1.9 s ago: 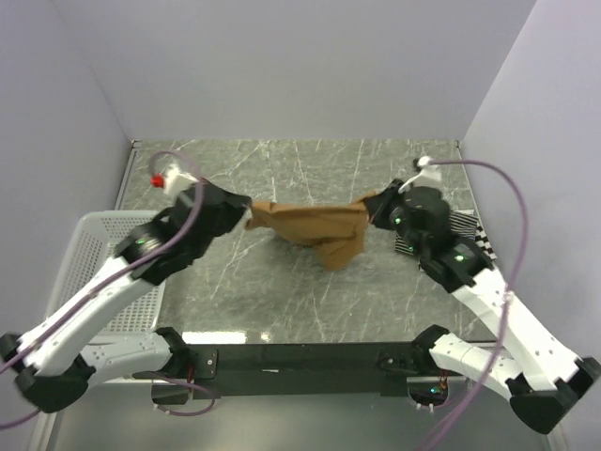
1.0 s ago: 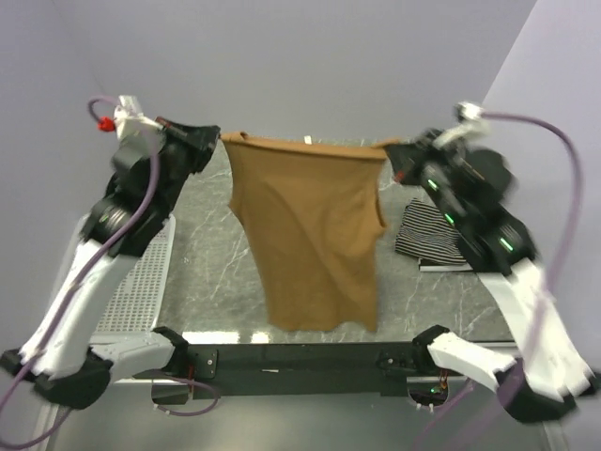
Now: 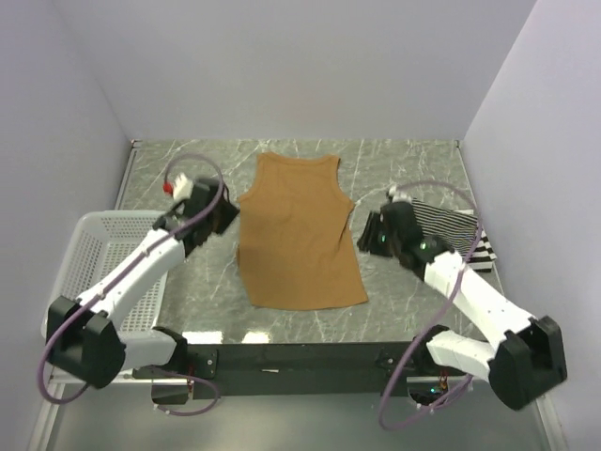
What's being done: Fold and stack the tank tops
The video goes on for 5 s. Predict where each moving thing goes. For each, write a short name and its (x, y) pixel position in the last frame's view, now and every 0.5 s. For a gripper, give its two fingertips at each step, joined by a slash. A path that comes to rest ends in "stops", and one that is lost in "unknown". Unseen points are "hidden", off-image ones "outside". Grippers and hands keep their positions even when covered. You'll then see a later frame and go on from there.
brown tank top: (299, 237) (299, 237) (299, 230) (300, 221) (300, 213) (300, 212) (300, 215) (298, 221) stops
robot's left gripper: (229, 217)/(236, 208) (228, 271)/(236, 262) (231, 270)/(240, 262) (244, 241)/(244, 241) (251, 253)/(258, 248) (258, 255)/(261, 252) (245, 235)/(245, 235) (239, 241)/(248, 235) (241, 267)/(250, 262) (247, 269)/(255, 265) (254, 262)/(254, 262)
robot's right gripper: (358, 244)/(369, 246) (360, 288)/(369, 290) (362, 284)/(362, 284) (363, 207)/(363, 207) (367, 195)/(367, 195) (366, 195)/(366, 195) (381, 196)/(381, 196) (371, 212)/(371, 212) (372, 216)/(372, 216) stops

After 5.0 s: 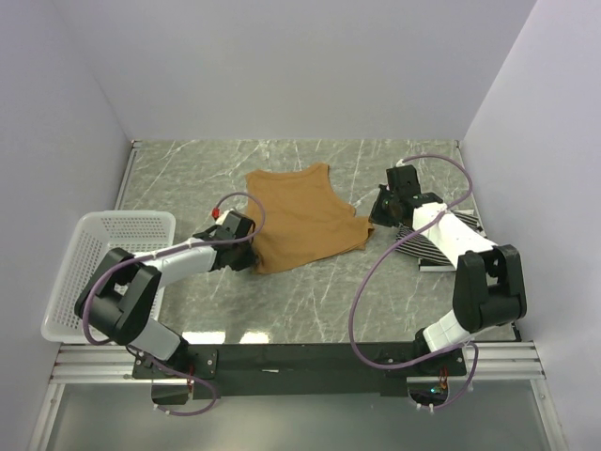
brown tank top: (298, 221) (304, 202) (311, 183) (313, 222) (299, 104) (303, 204) (304, 226) stops
robot's left gripper: (254, 263)/(255, 262) (240, 219)/(240, 219) (201, 151)/(201, 151) (232, 109)/(232, 109) (215, 72)/(215, 72) (235, 249)/(235, 249) (228, 265)/(239, 253) (206, 187)/(217, 177) (201, 169)/(212, 160) (204, 180)/(215, 172) (209, 195)/(218, 187)
robot's right gripper: (371, 219)/(371, 219) (384, 201)/(384, 201) (423, 138)/(423, 138) (399, 104)/(399, 104) (386, 78)/(386, 78) (375, 254)/(375, 254) (377, 260)/(389, 267) (281, 271)/(287, 272) (235, 284)/(241, 283) (230, 288)/(238, 286) (239, 291)/(239, 291)

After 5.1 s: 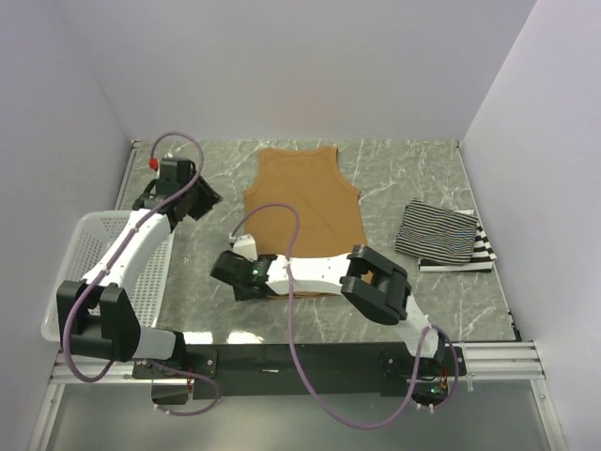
brown tank top: (304, 228) (312, 233) (310, 236) (303, 243) (303, 245) (307, 244) (309, 245) (309, 246) (309, 246) (301, 248) (290, 250)
robot's left gripper: (212, 207)/(221, 198) (234, 233)/(243, 224) (239, 224)/(244, 219) (236, 222)/(236, 222) (228, 208)/(228, 208) (257, 198)/(257, 198) (277, 202)/(277, 202) (277, 204)/(286, 200) (273, 191)/(274, 191) (271, 217)/(271, 217) (261, 205)/(267, 203)
robot's right gripper: (245, 293)/(245, 293) (275, 317)/(275, 317) (263, 319)/(263, 319) (255, 323)/(255, 323) (245, 319)/(245, 319) (279, 310)/(279, 310) (298, 314)/(298, 314) (305, 313)/(311, 313) (294, 303)/(299, 302) (284, 320)/(286, 319) (245, 319)/(252, 316)

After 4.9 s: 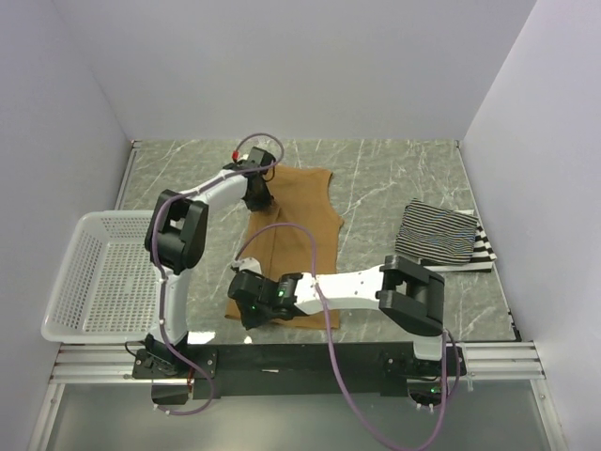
robot's left gripper: (262, 209)/(266, 207) (265, 175)/(275, 169) (295, 253)/(305, 251) (320, 291)/(331, 292) (333, 309)/(343, 312) (334, 320)/(343, 323) (338, 326)/(338, 326) (336, 320)/(336, 320) (299, 310)/(299, 310) (279, 314)/(279, 314) (274, 315)/(274, 315)
robot's right gripper: (244, 322)/(251, 319) (314, 241)/(324, 243) (339, 217)/(350, 221) (340, 224)/(340, 224) (349, 226)/(349, 226) (351, 226)/(351, 226) (353, 226)/(353, 226) (359, 220)/(359, 220) (320, 209)/(320, 209) (303, 213)/(303, 213) (302, 208)/(302, 208)

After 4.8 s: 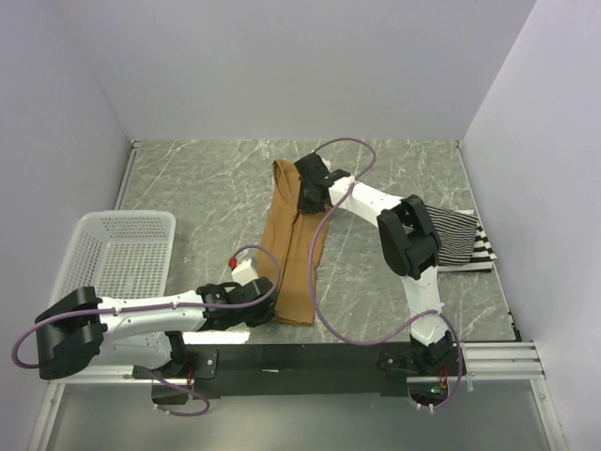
brown tank top: (296, 241) (296, 241) (296, 241) (296, 241) (296, 241) (296, 241) (297, 243) (296, 252) (295, 262) (294, 270) (294, 270)
robot's left gripper: (275, 314)/(275, 314) (274, 313)/(279, 312) (247, 287)/(262, 279) (231, 303)/(246, 294) (236, 307)/(249, 299) (246, 307)/(251, 304) (254, 312)/(255, 312) (267, 342)/(267, 342) (252, 349)/(273, 341) (259, 353)/(267, 349) (264, 352)/(264, 352)
robot's right gripper: (303, 212)/(303, 212) (295, 202)/(302, 203) (317, 228)/(327, 230) (315, 301)/(328, 302) (304, 320)/(315, 322) (307, 324)/(313, 325) (324, 323)/(324, 323) (342, 341)/(342, 341) stops

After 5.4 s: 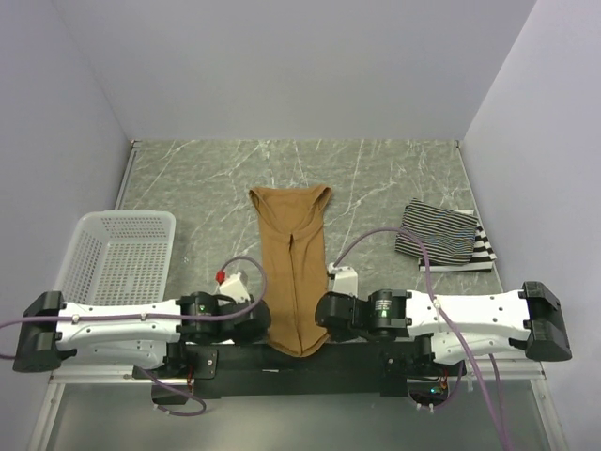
brown tank top: (293, 269) (293, 245) (292, 238) (292, 233) (293, 236) (298, 252) (298, 259) (298, 267) (299, 272) stops
robot's left gripper: (267, 333)/(267, 333) (264, 267)/(264, 267) (245, 227)/(260, 217) (252, 246)/(261, 239) (266, 275)/(269, 273) (267, 307)/(270, 306) (243, 247)/(249, 241) (233, 227)/(233, 227) (255, 224)/(255, 224) (264, 221)/(264, 221) (270, 218)/(270, 218)
robot's right gripper: (330, 329)/(330, 329) (325, 276)/(325, 276) (314, 218)/(327, 219) (322, 257)/(335, 257) (321, 275)/(323, 275) (326, 312)/(329, 312) (339, 264)/(353, 267) (353, 225)/(356, 226) (346, 231)/(347, 232) (335, 222)/(336, 222) (324, 220)/(325, 221)

